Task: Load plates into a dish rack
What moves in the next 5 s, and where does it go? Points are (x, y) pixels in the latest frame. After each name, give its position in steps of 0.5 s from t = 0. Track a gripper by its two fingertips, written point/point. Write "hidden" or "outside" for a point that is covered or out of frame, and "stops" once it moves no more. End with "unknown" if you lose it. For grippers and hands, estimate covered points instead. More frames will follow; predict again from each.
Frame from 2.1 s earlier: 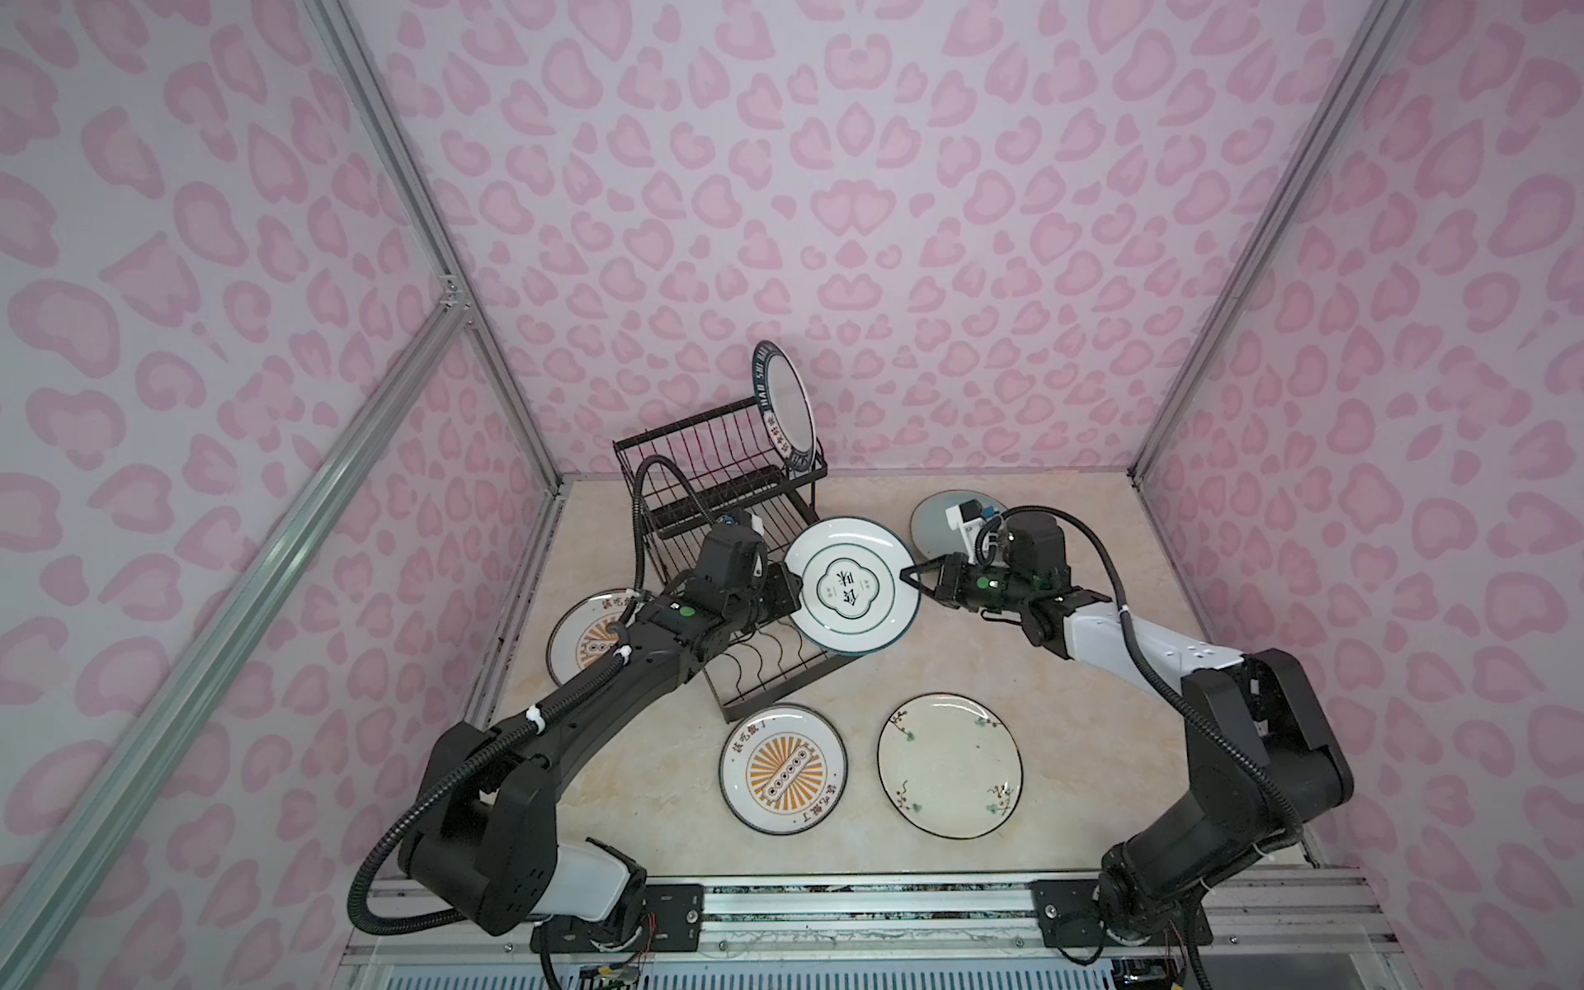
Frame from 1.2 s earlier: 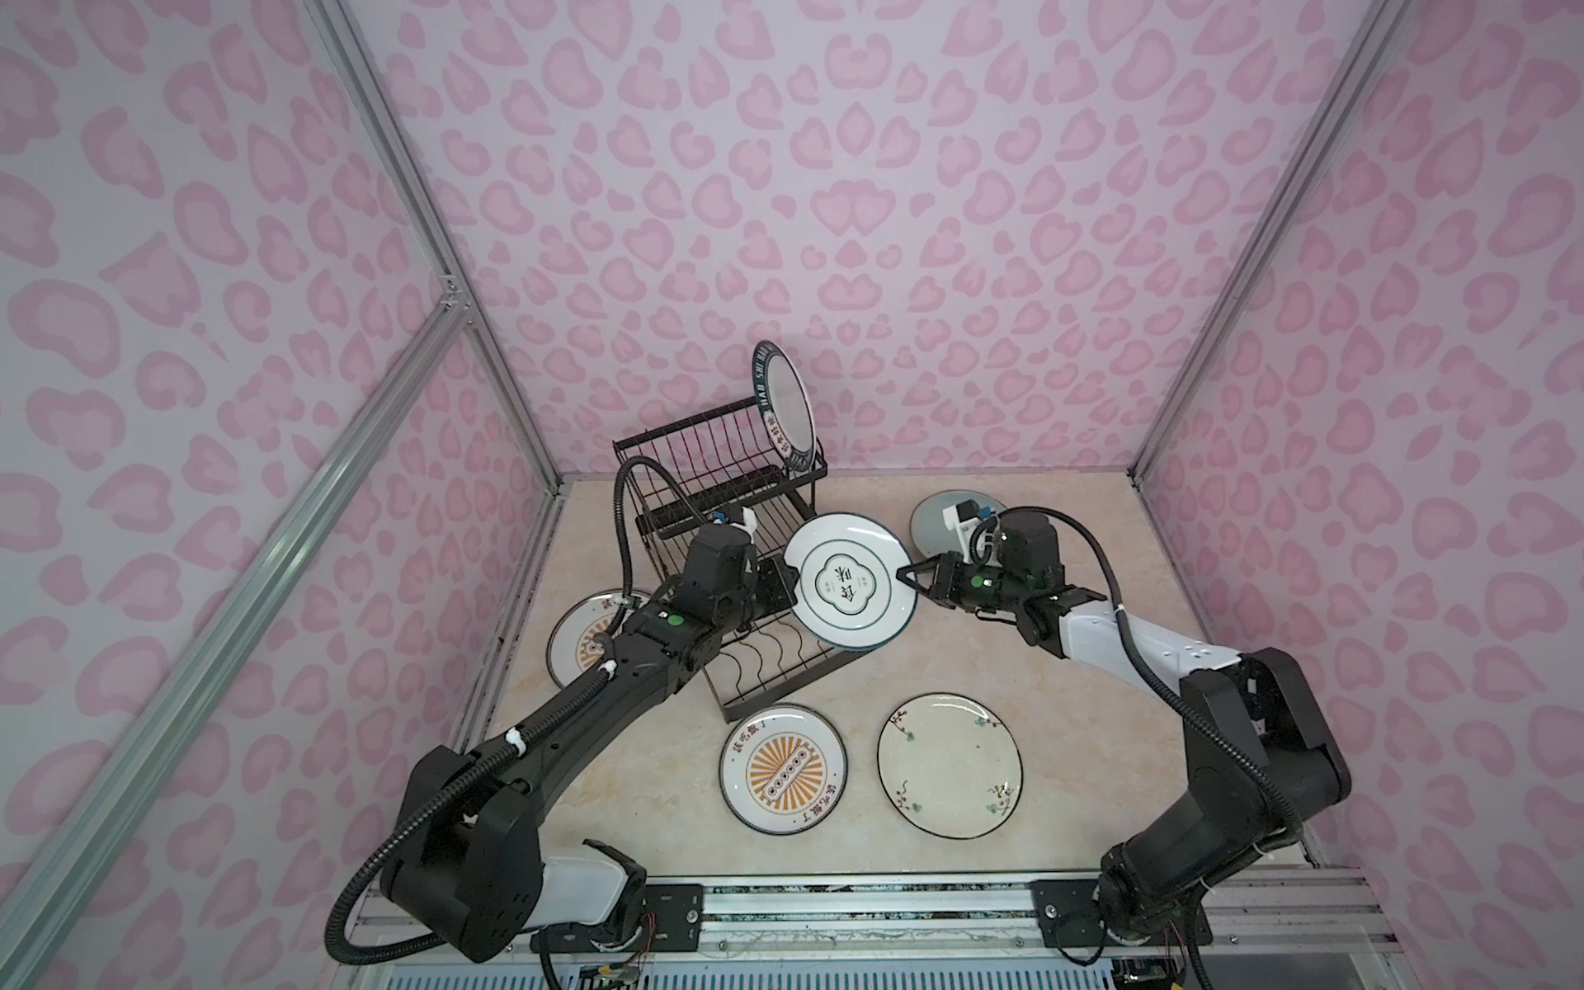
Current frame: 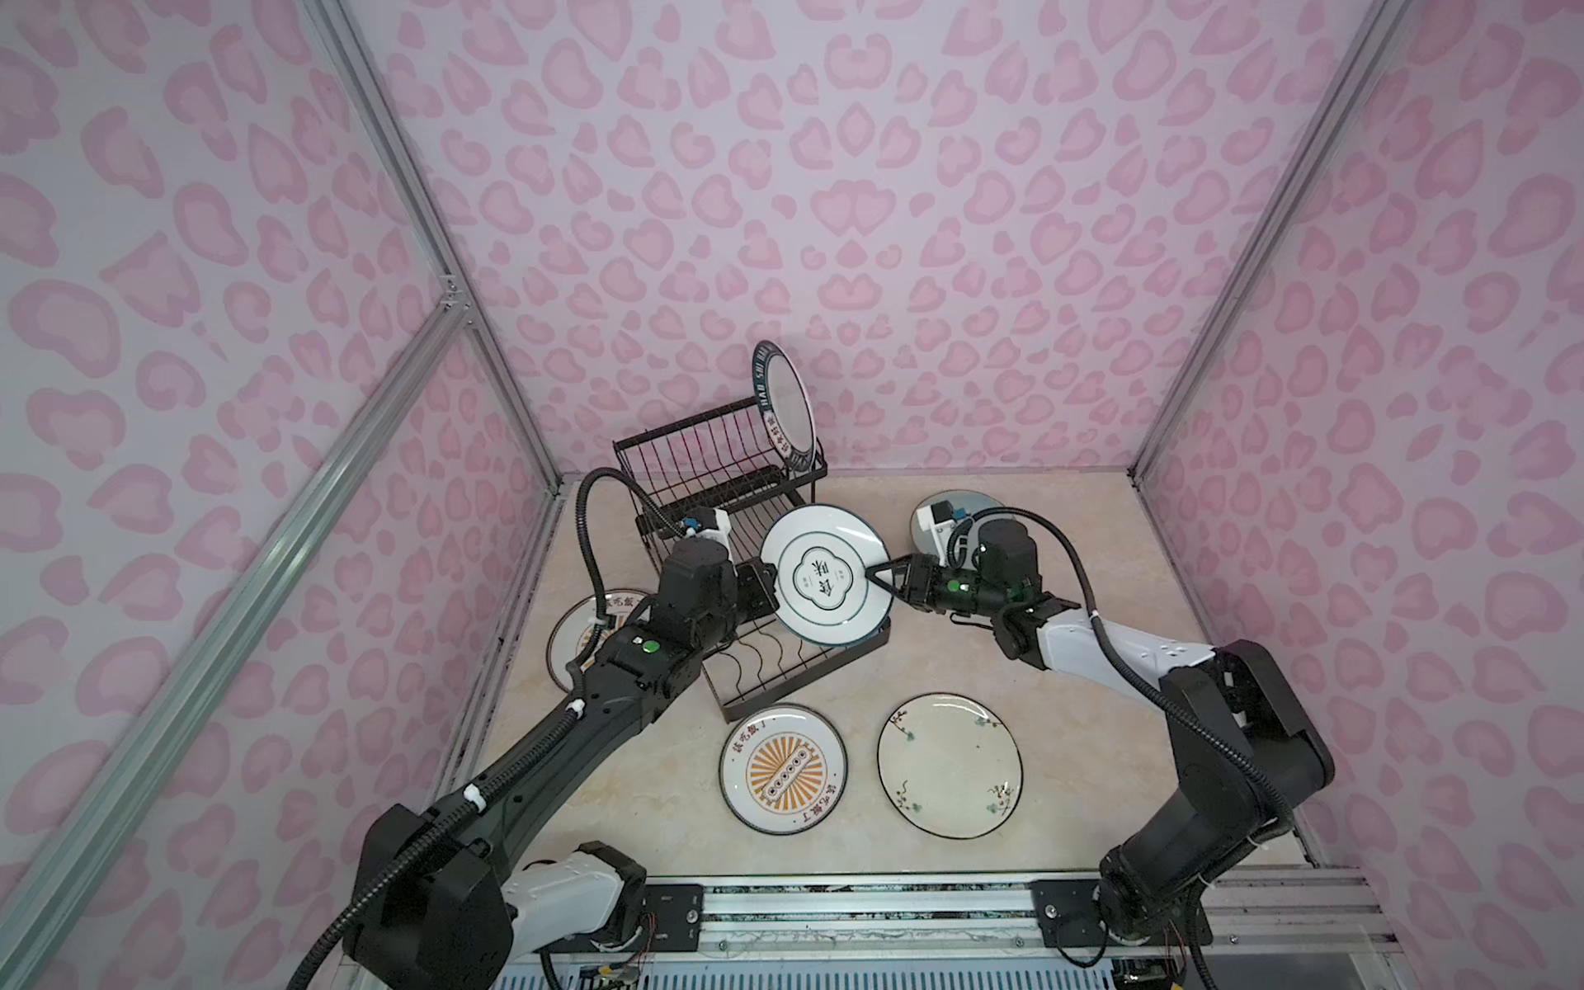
white plate with black emblem: (824, 574) (802, 572) (799, 567) (806, 556) (813, 546) (806, 518) (779, 463) (752, 408) stops
robot's left gripper: (772, 569)/(774, 568) (750, 573)/(753, 572) (748, 572)/(750, 571) (748, 564)/(750, 563) (735, 563)/(743, 558) (692, 575)/(710, 566) (669, 593)/(691, 582) (672, 598)/(694, 588) (672, 613)/(693, 602) stops
robot's right gripper: (865, 573)/(874, 578) (847, 583)/(854, 589) (835, 575)/(838, 580) (842, 561)/(842, 562) (858, 535)/(859, 536) (859, 521)/(861, 521) (828, 453)/(831, 452) (790, 408)/(794, 407) (767, 392)/(770, 391) (780, 383)/(783, 382) (782, 389)/(785, 388)

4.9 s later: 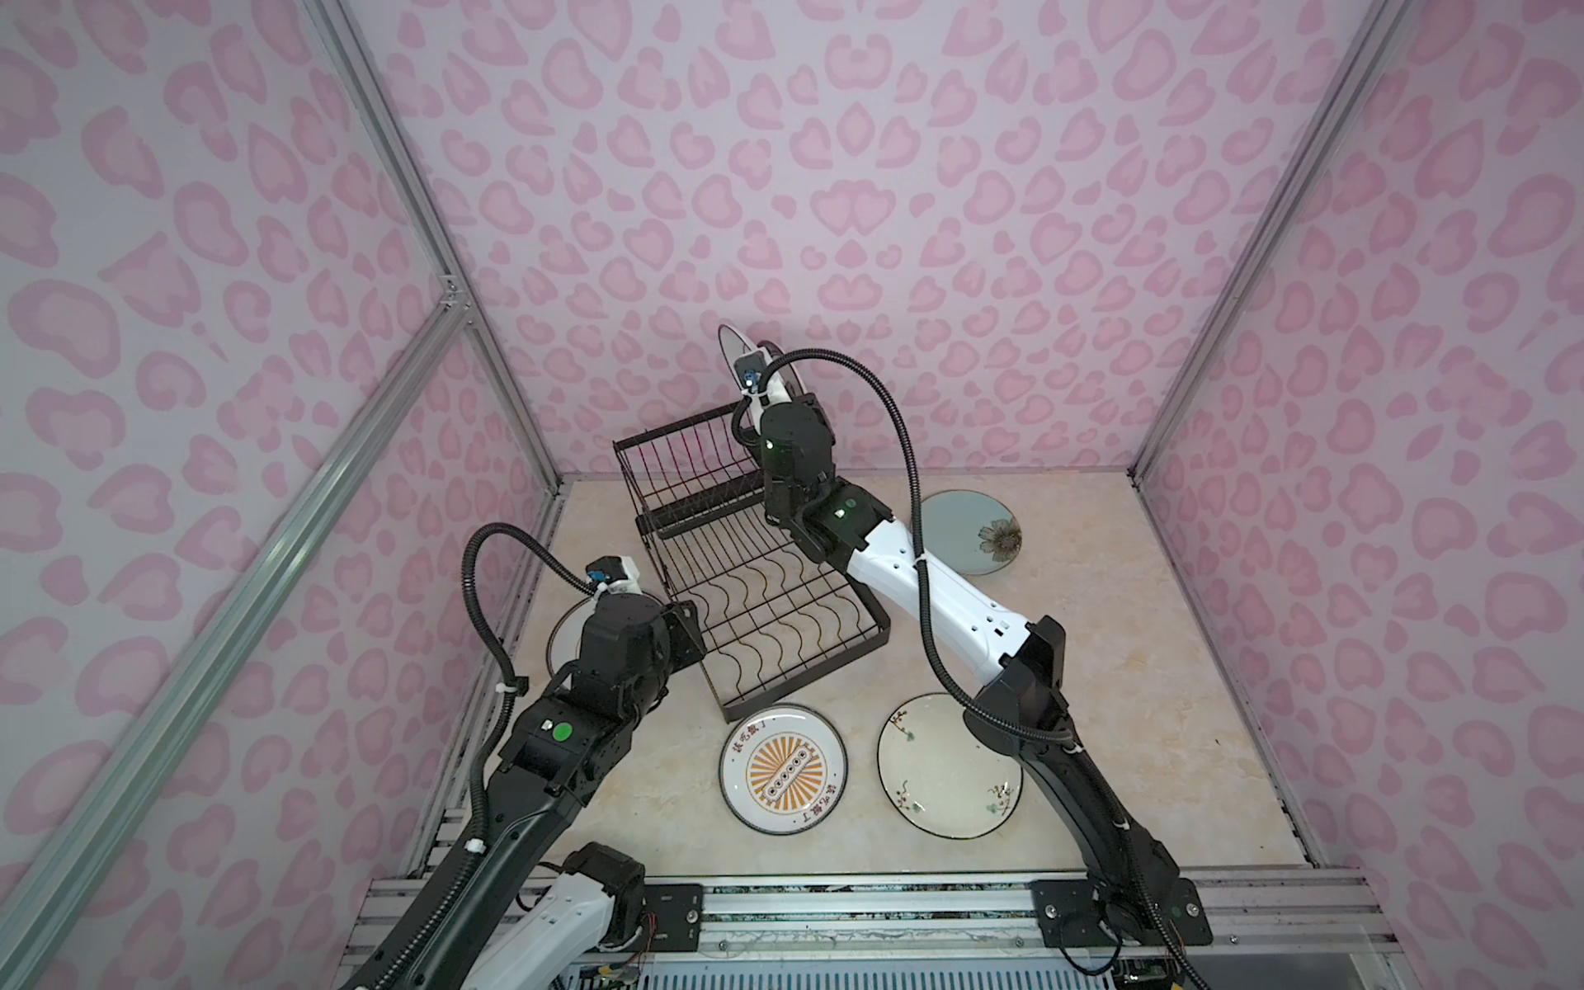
robot's left gripper: (672, 615)/(693, 604) (668, 616)/(689, 606) (668, 617)/(690, 607) (668, 617)/(690, 607) (666, 616)/(688, 606) (666, 616)/(688, 606) (666, 616)/(688, 606) (668, 617)/(691, 606) (668, 609)/(690, 599) (680, 581)/(703, 573) (732, 593)/(752, 586)
robot's right gripper: (782, 387)/(784, 386) (781, 391)/(784, 390) (786, 394)/(789, 393) (787, 398)/(790, 397) (787, 402)/(790, 401) (784, 406)/(795, 403) (777, 408)/(802, 400) (781, 392)/(814, 382) (807, 375)/(844, 365) (953, 446)/(987, 443) (1023, 532)/(1052, 538)

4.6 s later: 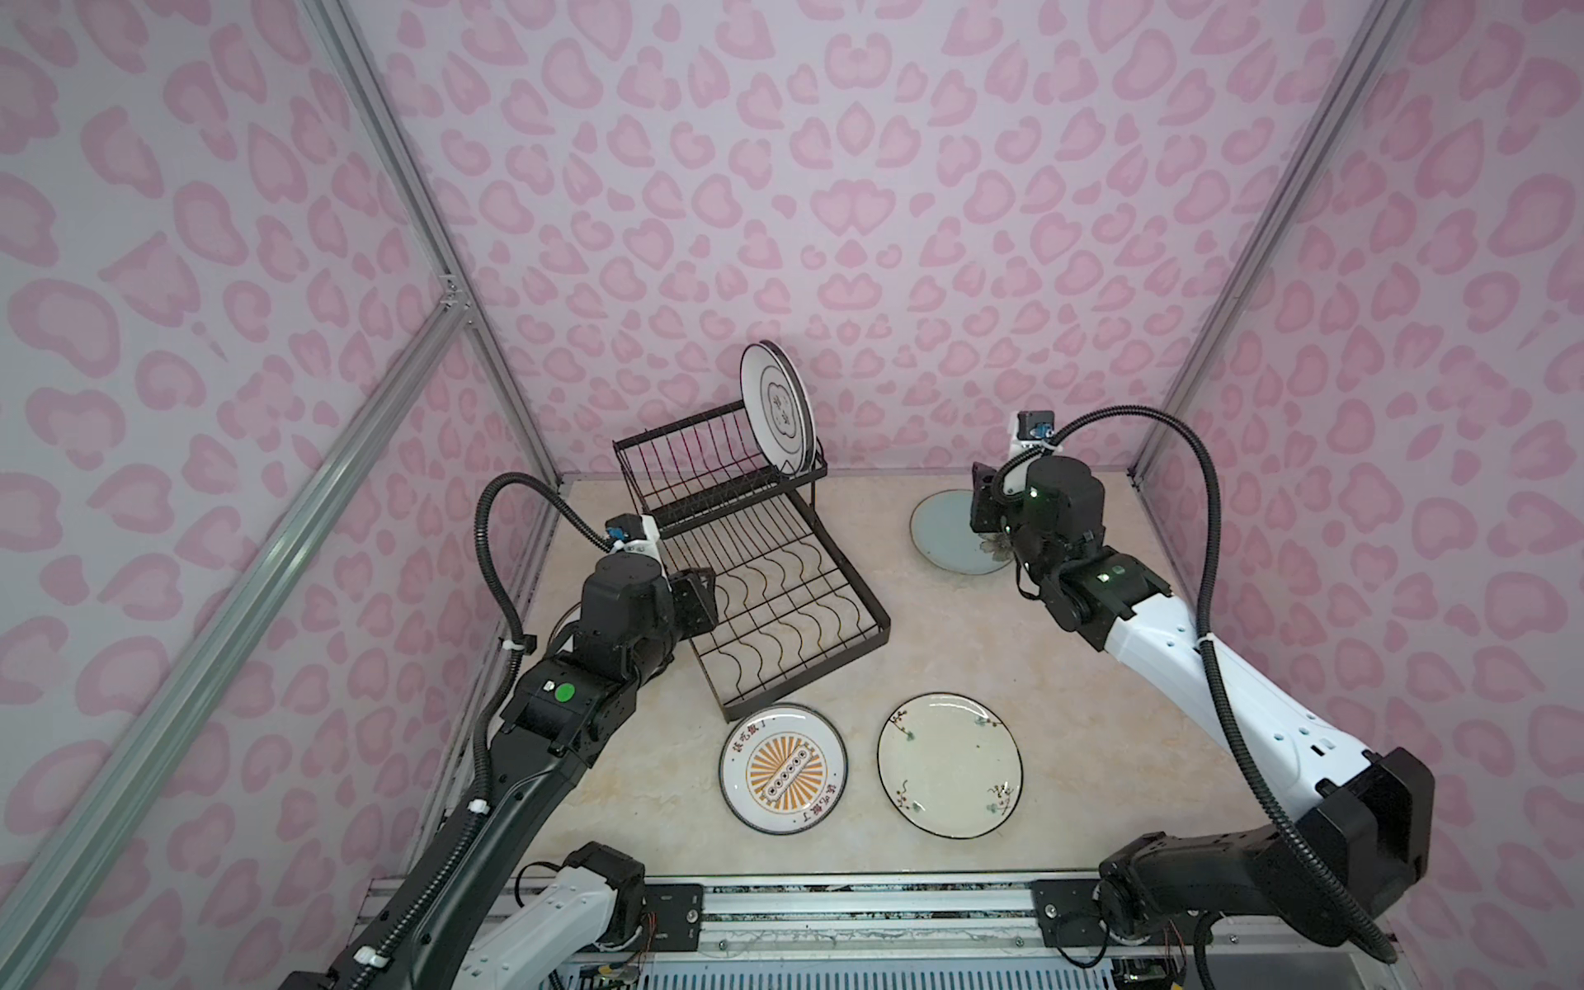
robot's left gripper: (690, 581)/(713, 573) (735, 599)/(755, 591) (758, 605)/(776, 598) (778, 609)/(796, 603) stops
robot's right gripper: (977, 466)/(1010, 466) (1024, 543)/(1052, 551) (1033, 563)/(1056, 576) (1021, 559)/(1039, 572) (1011, 553)/(1027, 566) (1006, 555)/(1019, 567) (1003, 550)/(1014, 560) (1003, 551)/(1010, 558) (1003, 551)/(1005, 553) (1007, 544)/(1008, 545) (1015, 538)/(1016, 539)

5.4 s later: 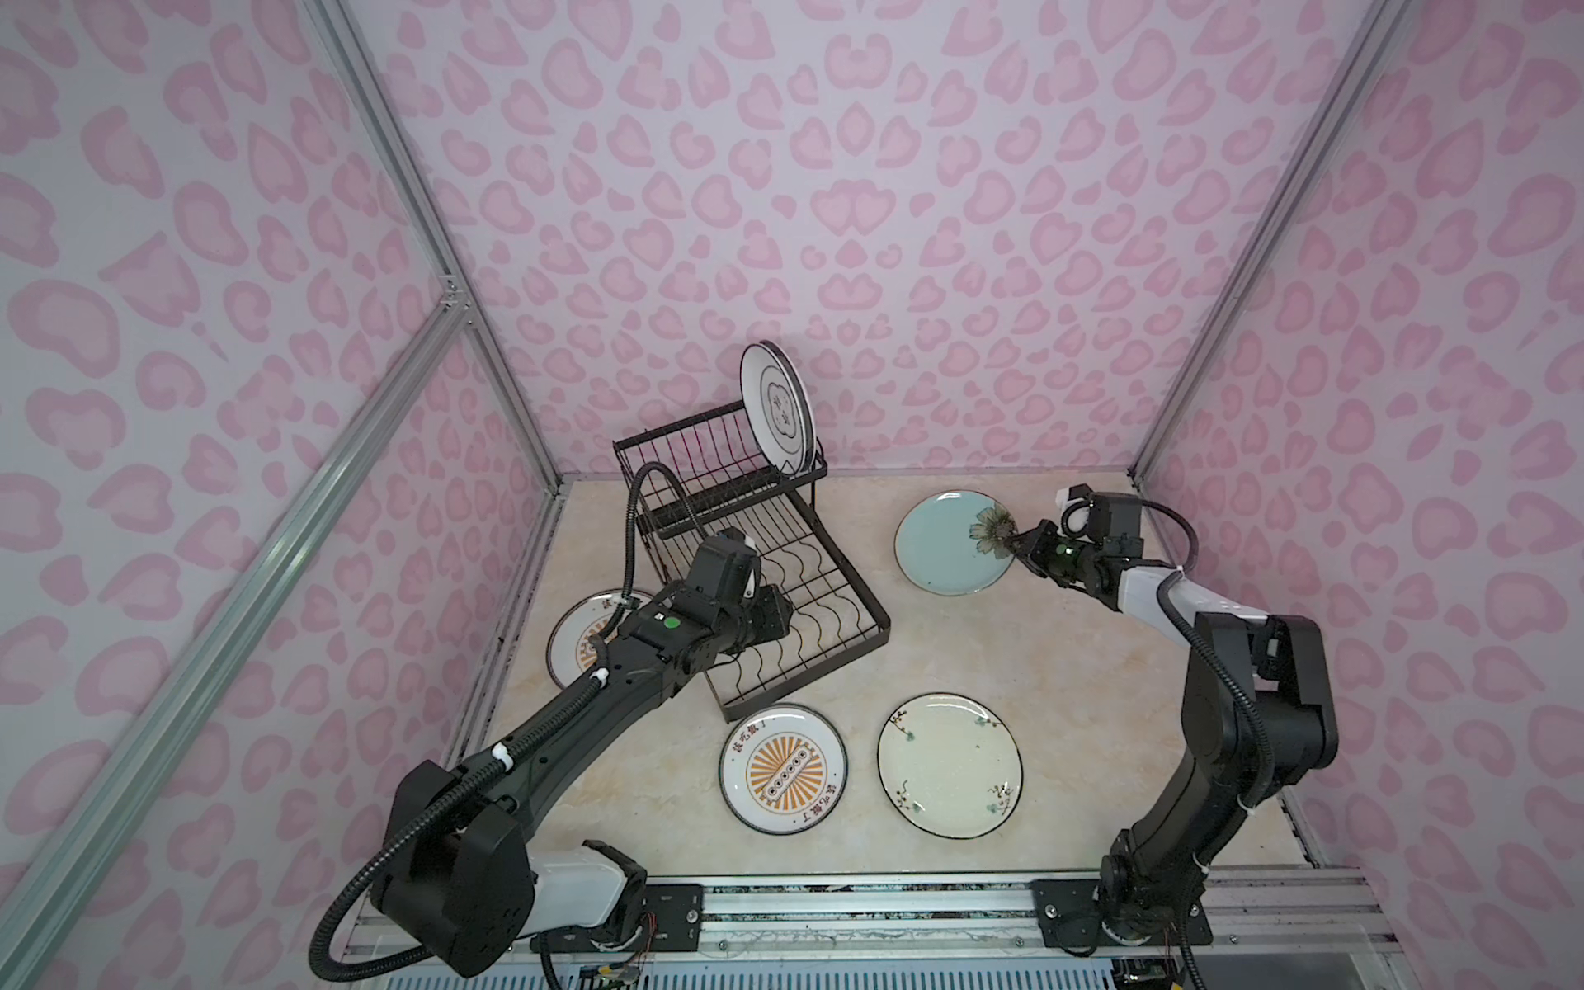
pale green flower plate: (955, 542) (930, 547) (899, 556) (868, 565) (840, 571) (828, 567) stops
robot's left gripper: (774, 613)/(792, 608) (774, 606)/(796, 600) (768, 596)/(792, 588) (777, 594)/(798, 586) (782, 591)/(803, 583) (783, 584)/(796, 579) (786, 576)/(791, 574) stops
robot's right gripper: (1007, 542)/(1008, 543) (986, 544)/(987, 545) (954, 555)/(955, 556) (920, 561)/(921, 562) (896, 558)/(897, 558) (882, 557)/(882, 558) (881, 556)/(882, 556) (877, 548)/(884, 554) (873, 539)/(882, 546) (866, 545)/(874, 553) (854, 550)/(859, 559)

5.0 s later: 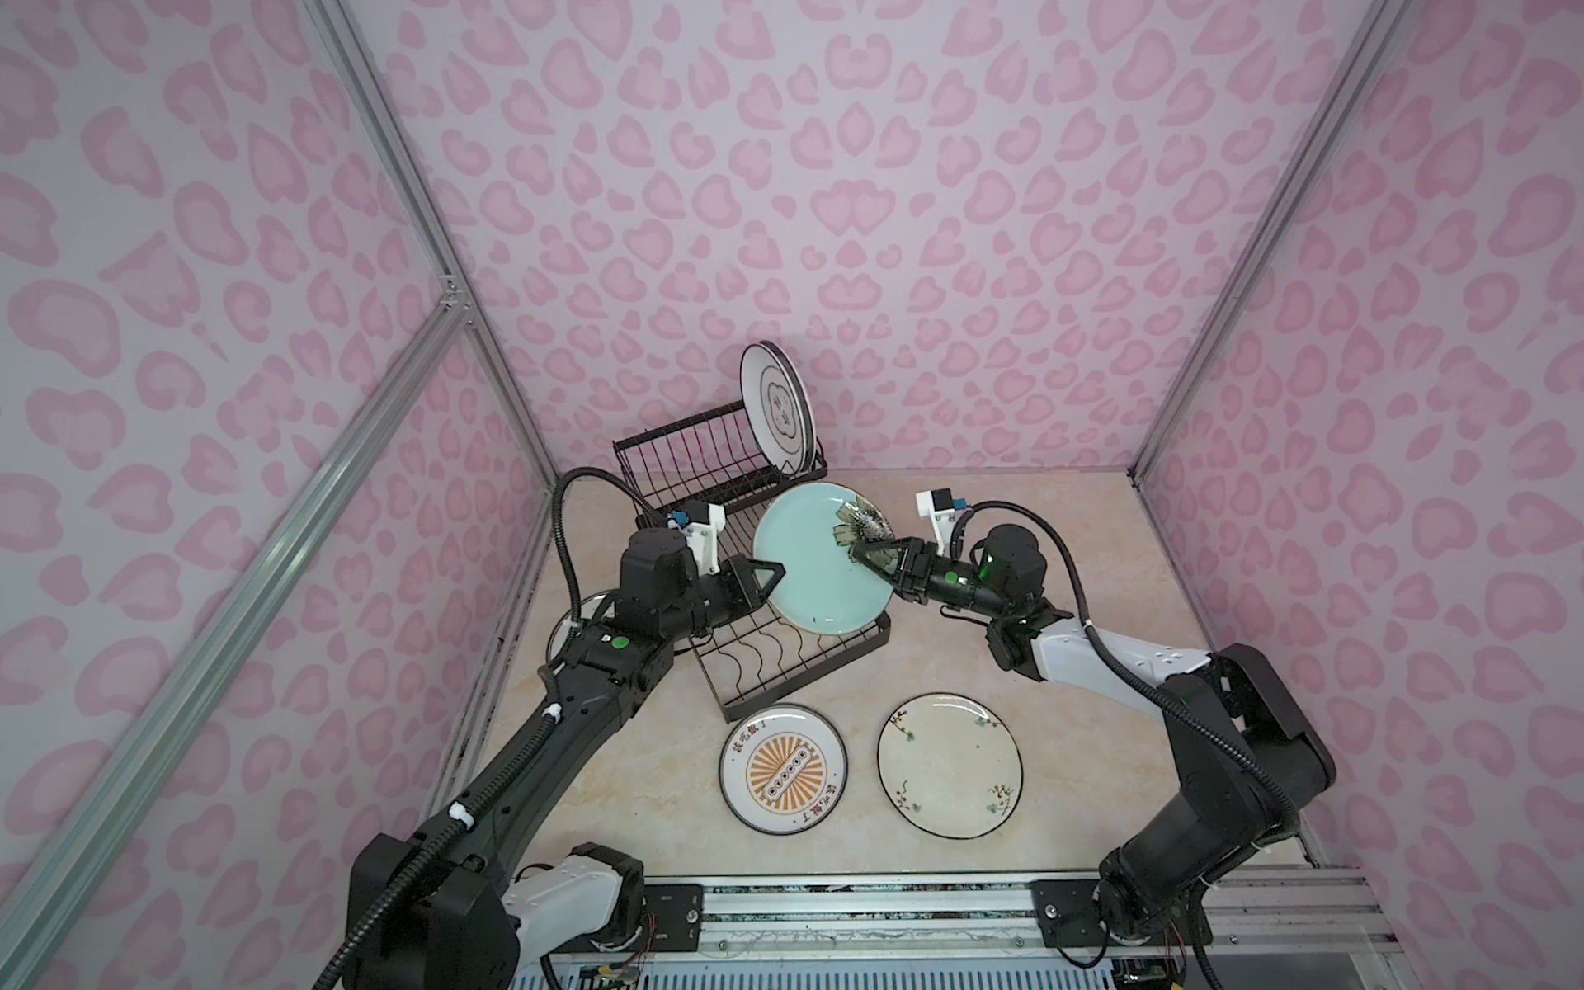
pale green flower plate: (824, 557) (824, 549) (820, 545) (822, 549) (832, 535) (829, 493) (814, 444) (798, 396) (777, 380) (752, 386) (750, 391)
robot's left gripper: (780, 571)/(784, 569) (780, 565)/(783, 563) (776, 561)/(779, 559) (767, 564)/(785, 556) (736, 566)/(759, 557) (681, 566)/(709, 557) (682, 573)/(710, 564) (676, 579)/(704, 571) (672, 592)/(700, 583) (677, 600)/(704, 591) (677, 608)/(704, 600)
robot's right gripper: (855, 551)/(860, 559) (850, 545)/(853, 551) (850, 543)/(850, 544) (853, 543)/(854, 544) (864, 530)/(866, 532) (865, 485)/(868, 486) (870, 410)/(873, 411) (851, 382)/(855, 382) (806, 372)/(811, 372) (780, 378)/(787, 376) (775, 381)/(782, 378)

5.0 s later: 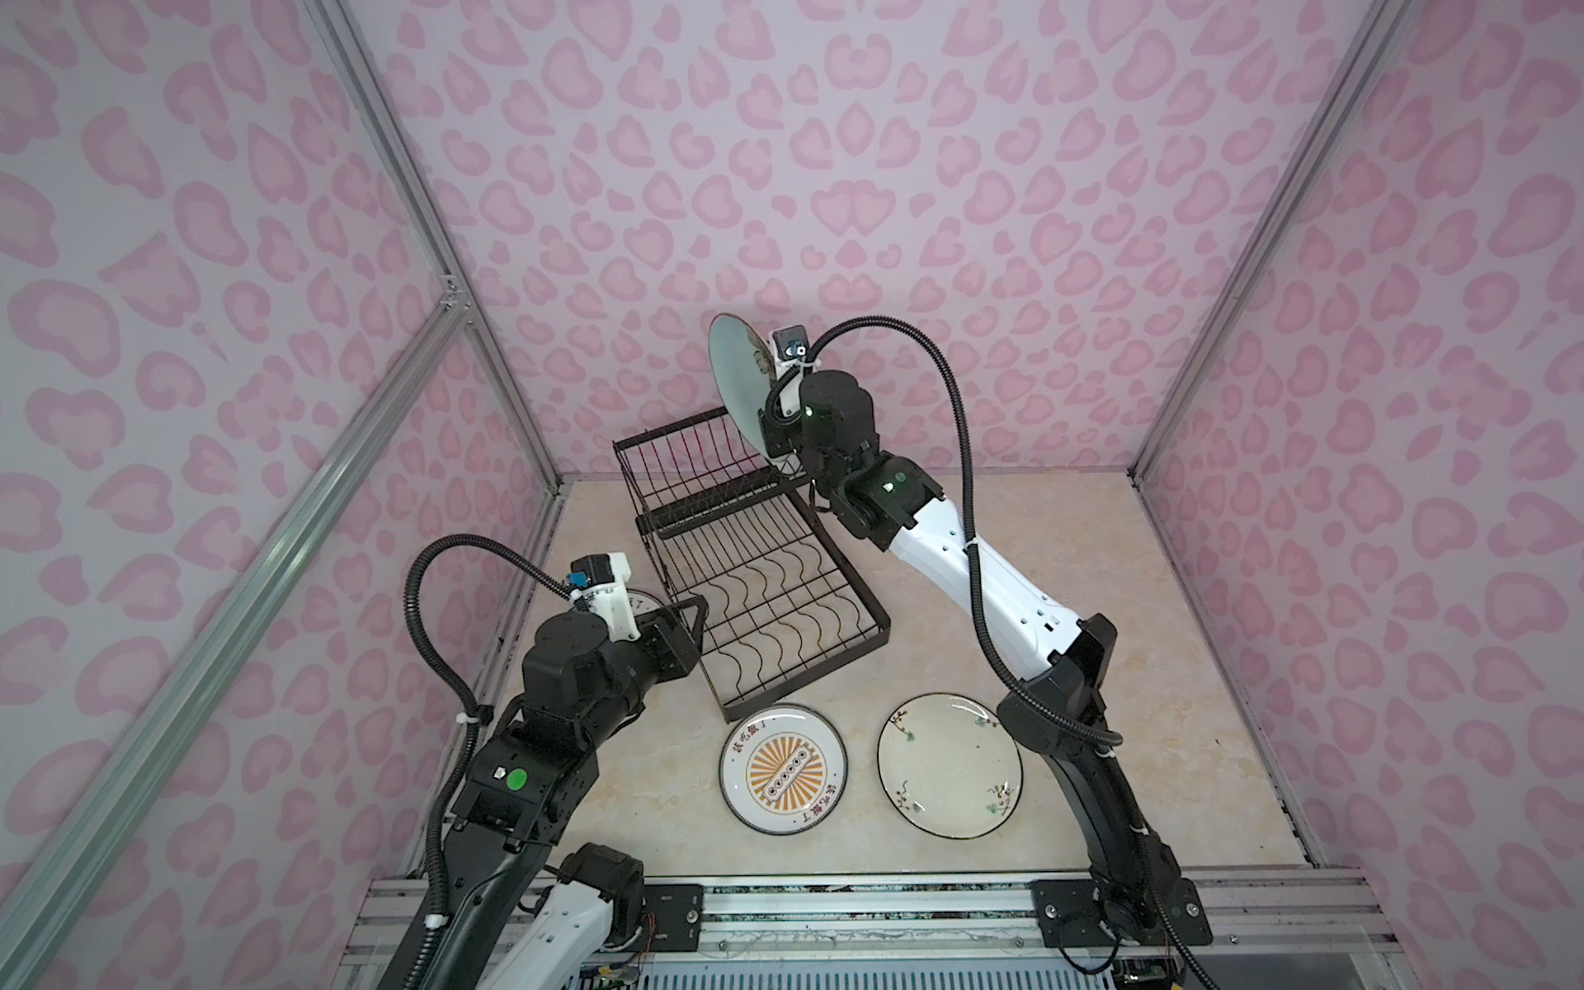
robot's right gripper: (775, 381)/(782, 378) (757, 393)/(764, 391) (758, 390)/(765, 388) (763, 394)/(770, 392) (765, 396)/(771, 394) (765, 408)/(771, 405) (766, 411)/(772, 409) (755, 401)/(789, 392) (762, 386)/(803, 377) (782, 381)/(833, 369) (859, 423)/(913, 411)

